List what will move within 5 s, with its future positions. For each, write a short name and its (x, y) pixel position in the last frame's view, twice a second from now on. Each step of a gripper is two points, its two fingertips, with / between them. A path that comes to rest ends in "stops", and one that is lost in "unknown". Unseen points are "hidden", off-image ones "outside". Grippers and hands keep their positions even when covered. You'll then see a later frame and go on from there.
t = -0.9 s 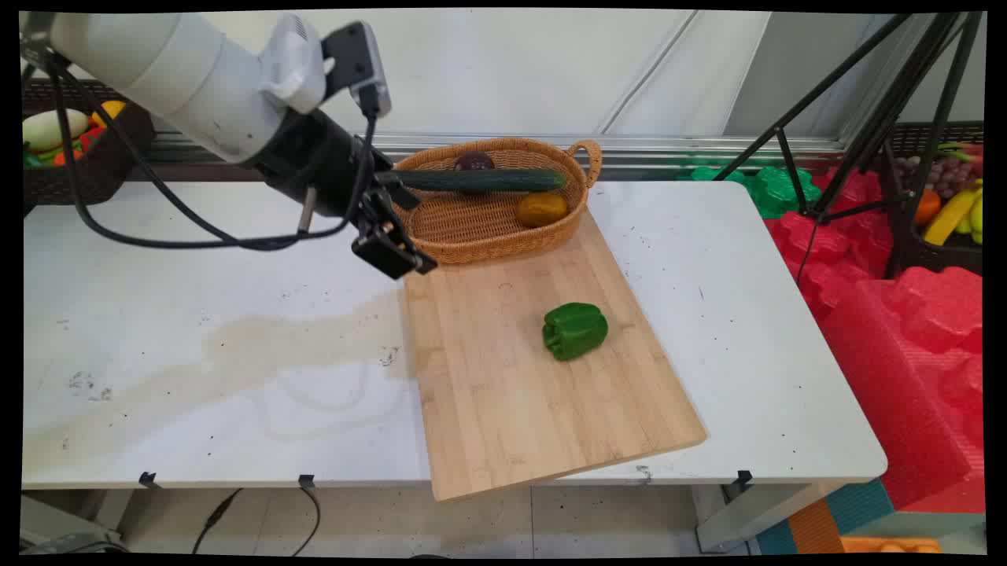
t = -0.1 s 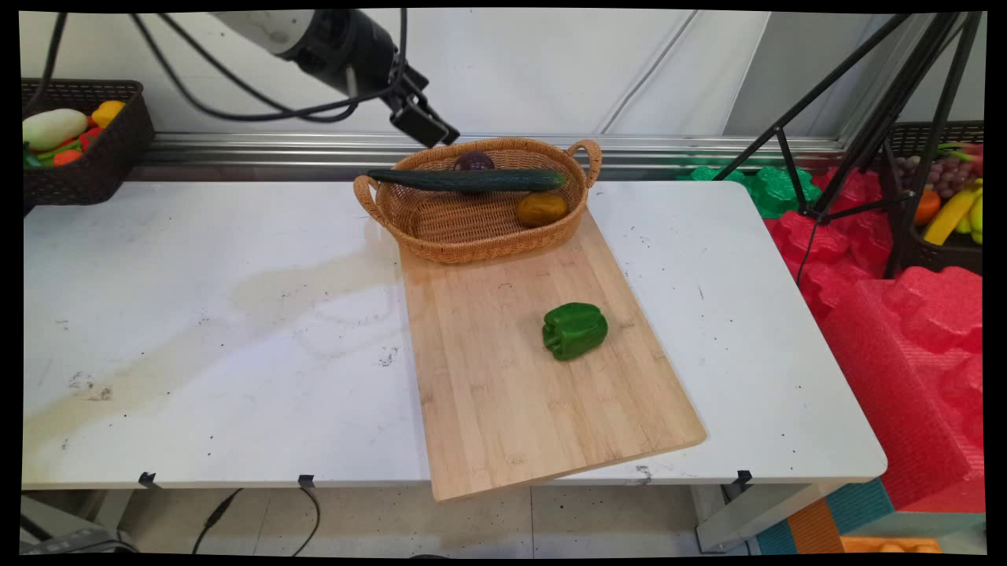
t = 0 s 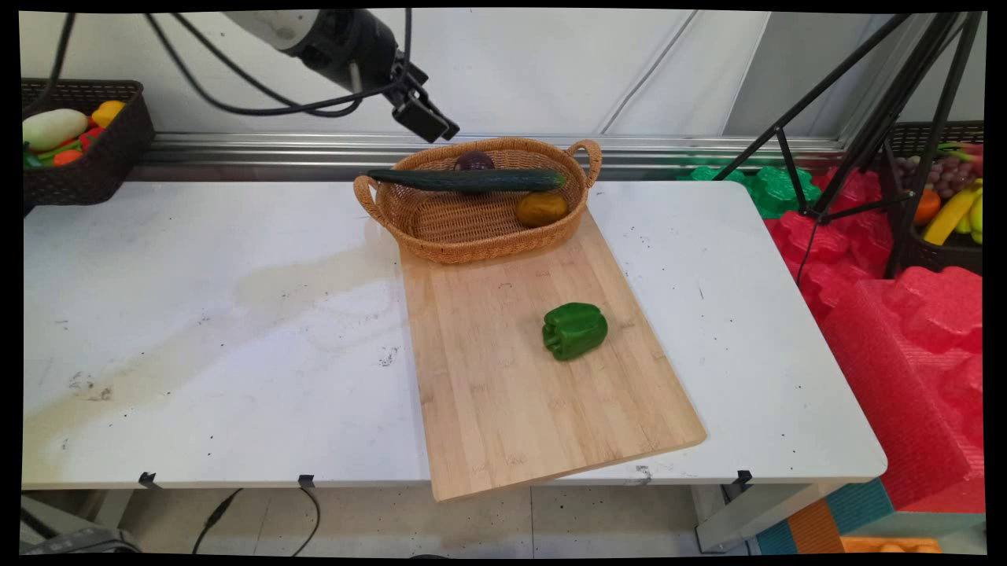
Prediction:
long green cucumber: (472, 181) (472, 181) (472, 181) (472, 181) (472, 182) (465, 161) (452, 133) (437, 133) (423, 157) (435, 182) (447, 207)
robot gripper: (453, 134)/(433, 104) (461, 149)/(452, 129) (474, 175)/(477, 155) (490, 195)/(490, 167) (495, 196)/(493, 173) (490, 173)/(489, 154) (482, 145)/(481, 126) (475, 145)/(472, 123) (470, 170)/(466, 145) (482, 193)/(477, 168) (494, 216)/(488, 191)

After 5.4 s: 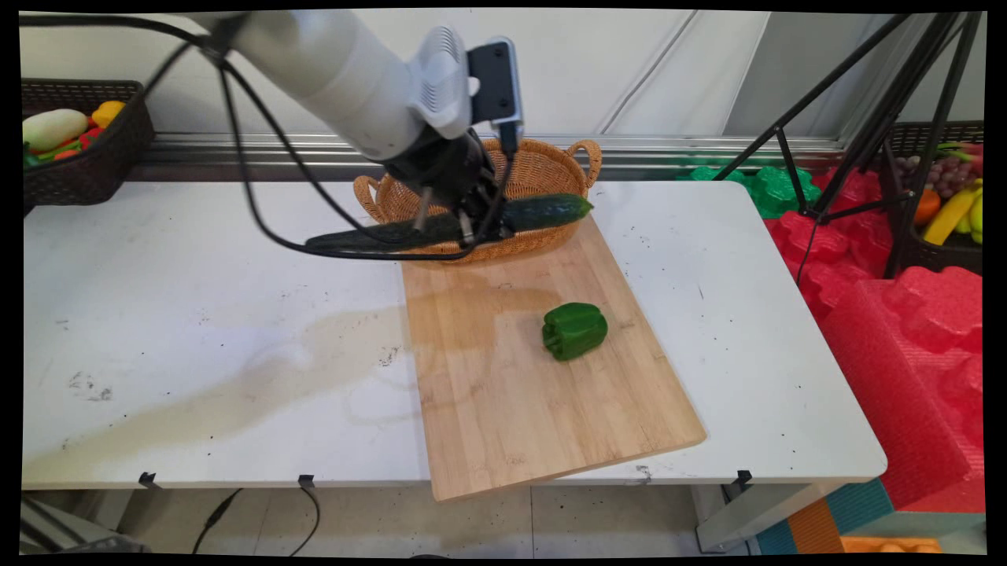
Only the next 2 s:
long green cucumber: (456, 226) (481, 235) (504, 261) (514, 281) (507, 294)
robot gripper: (503, 234)/(497, 209) (522, 246)/(517, 221) (540, 271)/(535, 248) (546, 290)/(542, 269) (539, 303)/(535, 279)

